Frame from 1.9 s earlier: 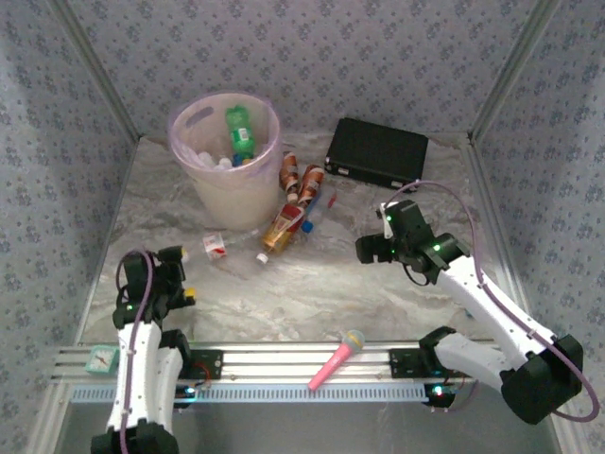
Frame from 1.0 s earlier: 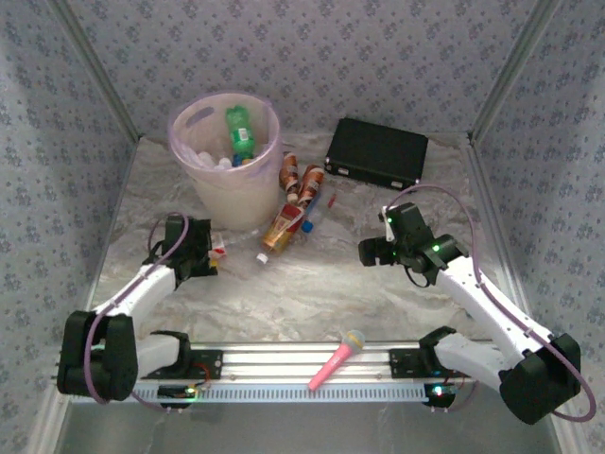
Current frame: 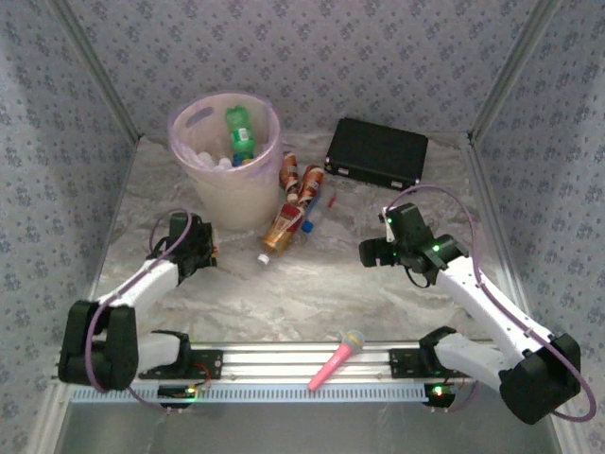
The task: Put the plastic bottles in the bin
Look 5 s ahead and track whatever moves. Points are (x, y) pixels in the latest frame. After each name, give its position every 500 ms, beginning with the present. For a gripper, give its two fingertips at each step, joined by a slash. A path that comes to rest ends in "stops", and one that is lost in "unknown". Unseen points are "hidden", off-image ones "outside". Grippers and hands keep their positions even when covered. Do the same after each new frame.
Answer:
clear bottle with red and white label: (220, 244) (154, 207) (141, 123) (192, 110) (210, 125) (217, 140) (217, 139) (227, 139) (231, 144) (226, 144) (221, 138)
white bin with purple liner: (229, 162) (229, 162) (229, 162) (229, 162) (228, 166) (226, 171) (226, 171) (231, 173) (235, 177) stops
robot's left gripper: (212, 253)/(209, 232) (148, 222)/(149, 203) (128, 122)/(140, 107) (175, 97)/(188, 89) (190, 123)/(206, 120) (196, 135)/(226, 133) (187, 121)/(202, 120) (196, 152)/(207, 151) (188, 135)/(214, 130) (211, 135)/(241, 131) (210, 128)/(231, 125)

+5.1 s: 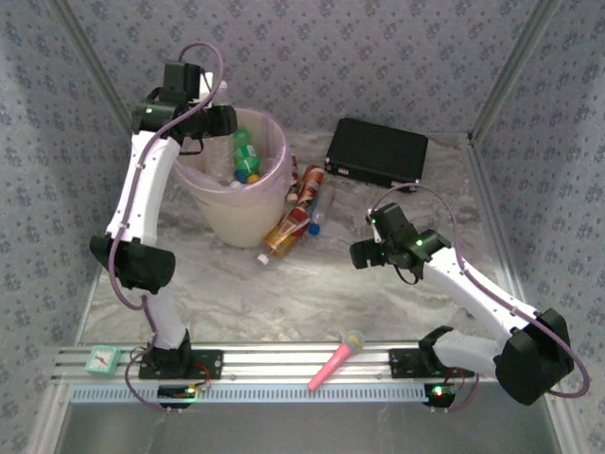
clear bottle with red and white label: (220, 137) (218, 150) (215, 162) (215, 173) stops
clear bottle with blue cap: (321, 207) (321, 207) (321, 207) (321, 207) (321, 207) (321, 207) (321, 206) (325, 205) (332, 201) (340, 195) (333, 193)
robot's left gripper: (210, 126)/(230, 123) (208, 154)/(231, 149) (194, 128)/(223, 123) (204, 165)/(220, 162) (202, 162)/(225, 157) (188, 136)/(225, 131) (204, 154)/(235, 144) (207, 150)/(237, 140) (211, 150)/(239, 139) (241, 147)/(258, 131) (303, 164)/(324, 157)
robot's right gripper: (358, 254)/(390, 246) (360, 254)/(392, 246) (360, 254)/(392, 247) (360, 255)/(392, 247) (351, 244)/(382, 242) (330, 213)/(359, 216) (319, 202)/(337, 205) (314, 205)/(336, 208) (325, 207)/(341, 210) (337, 196)/(353, 195) (319, 204)/(332, 194)

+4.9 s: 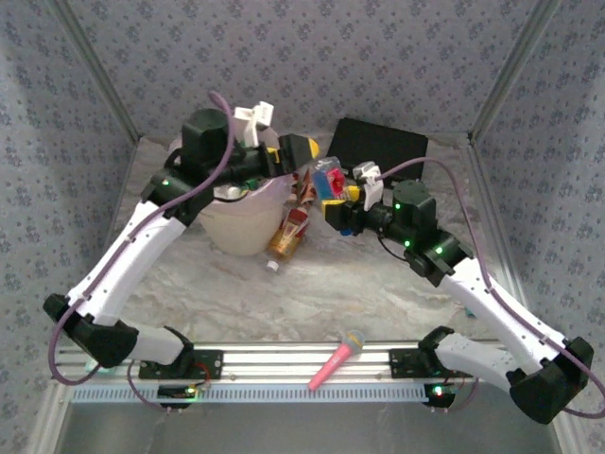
clear bottle with blue cap: (334, 193) (330, 191) (325, 181) (288, 154) (236, 130) (246, 153) (255, 163) (258, 168) (260, 171) stops
robot's left gripper: (295, 157)/(315, 149) (312, 172)/(331, 168) (317, 167)/(330, 164) (275, 139)/(287, 132) (209, 105)/(219, 96) (229, 134)/(240, 128) (236, 151)/(258, 145) (219, 126)/(236, 122) (254, 158)/(266, 155) (204, 121)/(218, 118) (192, 142)/(204, 140)
robot's right gripper: (323, 203)/(337, 194) (319, 199)/(332, 189) (317, 196)/(331, 186) (335, 178)/(364, 165) (373, 195)/(403, 197) (372, 201)/(402, 204) (369, 203)/(398, 208) (367, 204)/(396, 209) stops

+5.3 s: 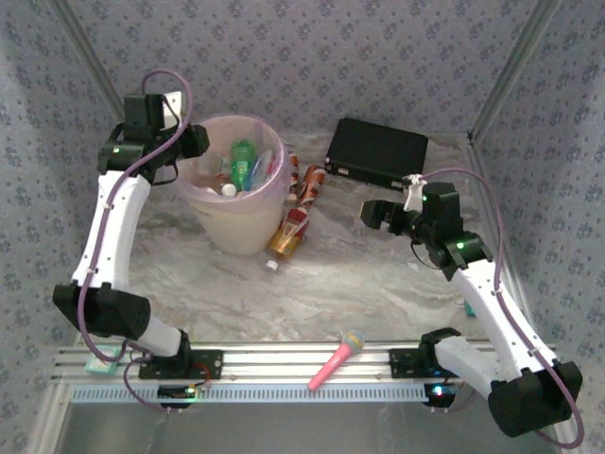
brown coffee bottle: (310, 186) (310, 186) (310, 186) (310, 186) (309, 187) (317, 188) (338, 183) (329, 186) (321, 186) (314, 172) (300, 150)
robot's left gripper: (192, 140)/(203, 138) (193, 161)/(201, 159) (186, 148)/(210, 142) (183, 151)/(214, 145) (180, 152)/(211, 146) (190, 153)/(219, 144) (229, 152)/(253, 141) (287, 159)/(310, 153) (309, 170)/(330, 166) (310, 166)/(325, 163) (292, 143)/(305, 137)
robot's right gripper: (364, 208)/(392, 213) (359, 211)/(387, 216) (333, 204)/(357, 208) (299, 181)/(324, 185) (302, 193)/(322, 197) (310, 196)/(323, 199) (336, 187)/(348, 190) (328, 195)/(337, 192) (313, 197)/(320, 192) (306, 188)/(314, 183) (298, 177)/(318, 164)

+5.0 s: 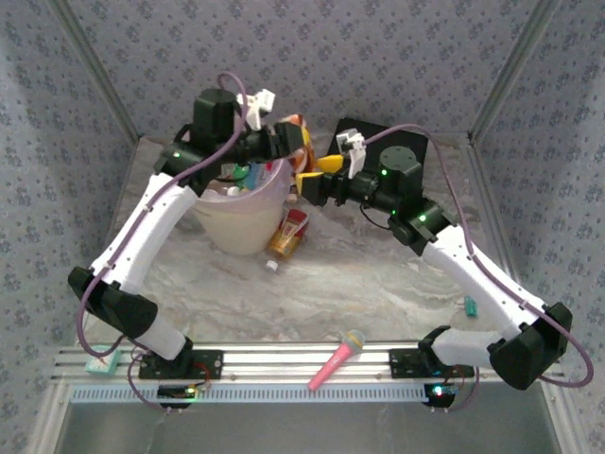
clear bottle with red and white label: (214, 170) (211, 171) (205, 173) (202, 173) stops
brown coffee bottle: (300, 150) (218, 121) (215, 161) (218, 161) (219, 157) (220, 166) (218, 172) stops
brown coffee bottle: (289, 176) (289, 176) (289, 176) (289, 176) (289, 176) (289, 176) (289, 176) (289, 176) (289, 176) (290, 176) (304, 172)
robot's left gripper: (293, 144)/(306, 138) (210, 113)/(224, 108) (206, 146)/(221, 142) (196, 147)/(225, 142) (192, 131)/(214, 129) (213, 140)/(227, 139) (204, 142)/(223, 140) (201, 148)/(226, 144) (201, 148)/(228, 142) (203, 148)/(230, 141) (216, 147)/(238, 135)
robot's right gripper: (298, 177)/(317, 164) (332, 176)/(356, 169) (342, 189)/(366, 185) (340, 191)/(365, 187) (338, 195)/(362, 191) (330, 201)/(354, 197) (329, 198)/(353, 196) (304, 188)/(325, 187) (285, 192)/(306, 192) (290, 192)/(304, 192) (303, 194)/(313, 194)

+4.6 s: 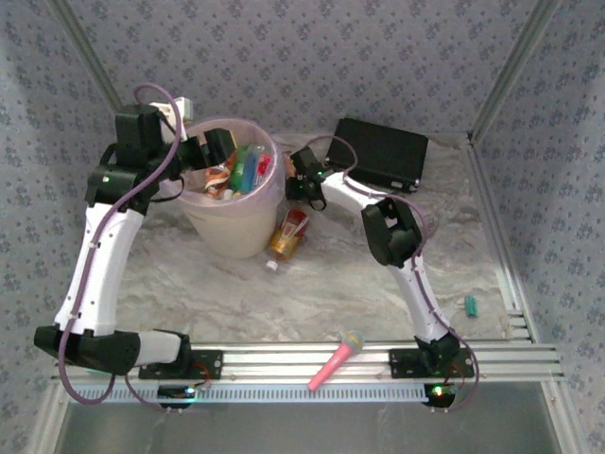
brown coffee bottle: (290, 176) (307, 171) (330, 149) (329, 145) (321, 148) (298, 136) (237, 122) (192, 137) (196, 151) stops
robot's left gripper: (204, 147)/(231, 140) (219, 147)/(241, 133) (256, 148)/(277, 137) (312, 159)/(337, 153) (315, 148)/(331, 142) (310, 137)/(324, 132) (221, 108)/(237, 103) (183, 143)/(202, 139) (174, 143)/(206, 140) (181, 133)/(201, 133) (189, 143)/(205, 143)
robot's right gripper: (292, 192)/(305, 192) (308, 191)/(318, 192) (331, 175)/(341, 176) (324, 177)/(332, 176) (316, 182)/(324, 180) (309, 184)/(327, 178) (339, 190)/(363, 185) (346, 203)/(370, 199) (346, 203)/(370, 200) (343, 204)/(367, 201) (342, 203)/(365, 201)

